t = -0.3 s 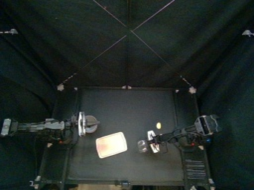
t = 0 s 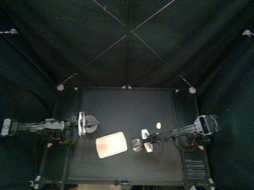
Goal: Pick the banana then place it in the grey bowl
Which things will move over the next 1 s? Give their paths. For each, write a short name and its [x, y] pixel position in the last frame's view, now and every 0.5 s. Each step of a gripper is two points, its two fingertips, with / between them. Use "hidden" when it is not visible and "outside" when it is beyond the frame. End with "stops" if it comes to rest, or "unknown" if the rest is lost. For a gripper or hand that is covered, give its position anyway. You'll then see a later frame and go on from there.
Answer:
yellow banana: hidden [114, 117] [93, 118]
right gripper: [146, 143]/[145, 139] [114, 119]/[115, 115] [94, 121]/[96, 117]

